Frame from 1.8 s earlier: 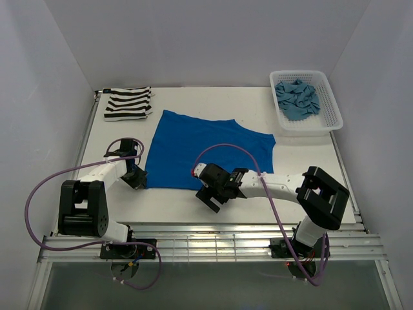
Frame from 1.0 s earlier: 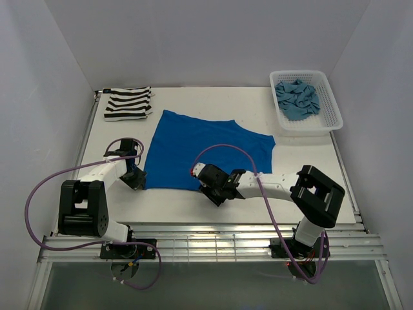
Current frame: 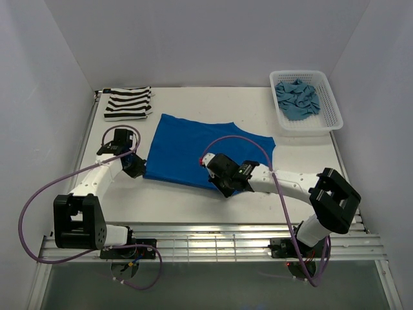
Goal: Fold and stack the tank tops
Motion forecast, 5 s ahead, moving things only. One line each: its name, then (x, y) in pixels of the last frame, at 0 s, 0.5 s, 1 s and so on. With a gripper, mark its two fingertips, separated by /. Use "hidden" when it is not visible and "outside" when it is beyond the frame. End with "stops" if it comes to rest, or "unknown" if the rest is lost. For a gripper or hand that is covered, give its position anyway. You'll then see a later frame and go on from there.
robot's left gripper: (144, 172)/(144, 172) (149, 157)/(149, 157) (152, 149)/(152, 149) (158, 145)/(158, 145) (157, 145)/(159, 143) (151, 139)/(167, 128) (155, 156)/(171, 146) stops
robot's right gripper: (223, 190)/(224, 190) (228, 172)/(228, 171) (229, 166)/(229, 166) (231, 166)/(231, 166) (231, 164)/(232, 163) (225, 163)/(240, 154) (213, 196)/(226, 187) (215, 185)/(229, 179) (223, 179)/(237, 175) (240, 173)/(257, 169) (248, 196)/(266, 196)

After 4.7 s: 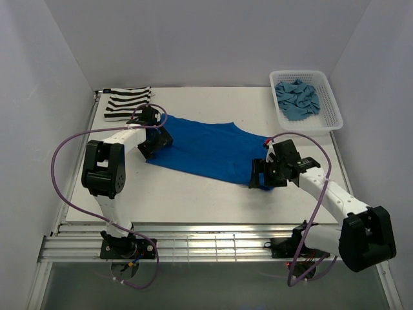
robot's left gripper: (154, 157)/(169, 146) (154, 157)/(169, 146) (154, 157)/(169, 146) (152, 160)/(167, 148) (146, 167)/(162, 155) (138, 125)/(154, 114) (144, 129)/(158, 122) (153, 124)/(153, 124) (152, 125)/(152, 125) (152, 128)/(152, 128) (149, 129)/(149, 129)
robot's right gripper: (249, 186)/(267, 186) (248, 194)/(265, 194) (250, 181)/(267, 182) (251, 179)/(267, 182) (250, 178)/(266, 180) (229, 123)/(246, 120) (216, 110)/(232, 106) (213, 120)/(229, 117) (216, 124)/(222, 124) (220, 124)/(220, 124) (222, 128)/(222, 128)

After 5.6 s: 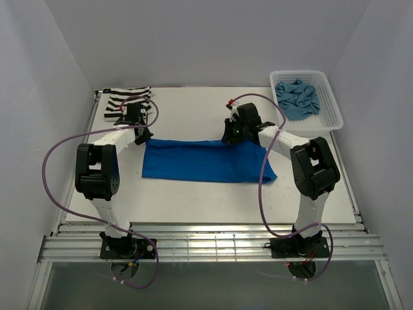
robot's left gripper: (146, 139)/(146, 139) (146, 145)/(146, 145) (142, 155)/(148, 151) (132, 152)/(148, 139) (157, 152)/(172, 141) (157, 154)/(172, 143) (157, 154)/(172, 143) (156, 154)/(171, 143) (154, 156)/(169, 144) (152, 162)/(167, 150) (151, 162)/(166, 150)
robot's right gripper: (223, 141)/(223, 141) (223, 149)/(223, 149) (223, 154)/(224, 154) (219, 152)/(230, 149) (224, 130)/(240, 129) (230, 134)/(246, 134) (238, 146)/(255, 147) (244, 148)/(262, 149) (244, 149)/(260, 150) (248, 167)/(264, 167) (248, 180)/(265, 181)

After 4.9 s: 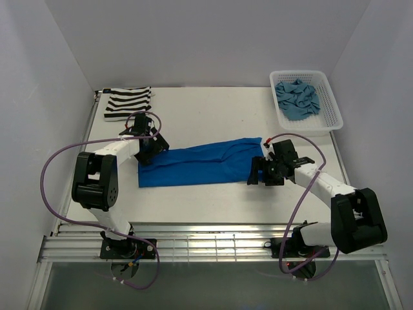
blue tank top: (203, 163) (203, 164) (202, 170) (200, 177) (199, 179) (198, 179) (199, 176) (202, 164) (205, 157) stops
robot's left gripper: (151, 162)/(166, 150) (151, 162)/(166, 150) (152, 186)/(166, 172) (179, 221)/(192, 204) (184, 204)/(199, 187) (157, 198)/(175, 183) (152, 200)/(170, 187) (154, 194)/(173, 182) (171, 207)/(190, 197) (175, 218)/(192, 209) (187, 212)/(193, 209)
robot's right gripper: (248, 183)/(265, 184) (246, 171)/(263, 172) (237, 155)/(254, 156) (208, 134)/(223, 133) (204, 131)/(219, 130) (200, 158)/(217, 152) (198, 175)/(216, 170) (201, 148)/(218, 146) (205, 137)/(221, 133) (226, 198)/(241, 197) (222, 205)/(236, 206)

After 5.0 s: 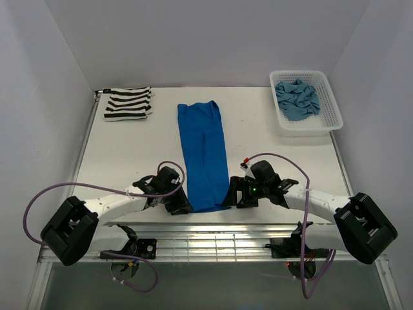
blue tank top: (205, 157) (205, 157) (205, 160) (206, 159) (205, 148) (205, 142) stops
robot's left gripper: (188, 212)/(193, 209) (191, 211)/(191, 211) (188, 213)/(188, 213) (192, 205)/(192, 205) (199, 167)/(199, 167) (192, 144)/(192, 144) (191, 140)/(191, 140) (188, 142)/(188, 142) (189, 145)/(189, 145) (187, 145)/(190, 143) (181, 140)/(196, 130)
robot's right gripper: (222, 205)/(236, 206) (225, 205)/(231, 207) (229, 213)/(229, 213) (229, 205)/(229, 205) (221, 165)/(221, 165) (221, 142)/(221, 142) (220, 137)/(220, 137) (219, 139)/(219, 139) (220, 139)/(220, 139) (221, 139)/(222, 139) (216, 135)/(230, 139)

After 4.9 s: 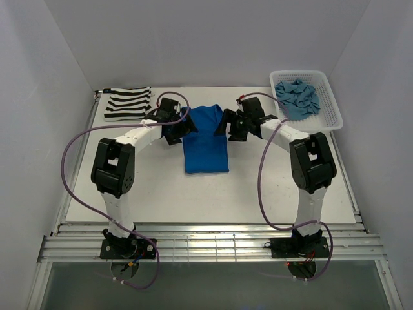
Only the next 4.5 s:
blue tank top: (205, 139) (205, 139) (205, 139) (205, 139) (205, 140) (208, 155) (208, 161) (208, 160) stops
robot's left gripper: (182, 141)/(197, 131) (174, 164)/(190, 155) (180, 178)/(193, 171) (187, 174)/(192, 171) (191, 172)/(191, 172) (192, 183)/(192, 183) (193, 176)/(193, 176) (192, 155)/(192, 155) (188, 147)/(188, 147) (188, 146)/(188, 146)
robot's right gripper: (214, 135)/(228, 139) (221, 164)/(236, 167) (219, 169)/(234, 173) (221, 169)/(229, 171) (225, 170)/(225, 170) (230, 182)/(230, 182) (236, 180)/(236, 180) (235, 156)/(235, 156) (231, 144)/(231, 144) (227, 142)/(227, 142)

